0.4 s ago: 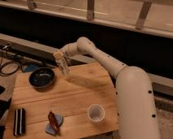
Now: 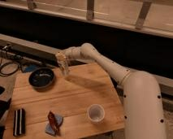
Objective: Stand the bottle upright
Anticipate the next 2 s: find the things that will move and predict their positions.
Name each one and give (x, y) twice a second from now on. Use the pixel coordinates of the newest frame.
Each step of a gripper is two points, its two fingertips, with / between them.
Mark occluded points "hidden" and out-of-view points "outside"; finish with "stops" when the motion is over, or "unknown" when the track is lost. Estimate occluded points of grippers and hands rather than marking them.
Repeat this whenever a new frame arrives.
clear plastic bottle: (64, 65) (64, 67) (64, 68) (64, 68) (65, 69)
robot's right gripper: (57, 55)/(58, 55) (58, 56)/(58, 55) (56, 58)/(59, 54) (55, 63)/(63, 53) (55, 64)/(64, 53)

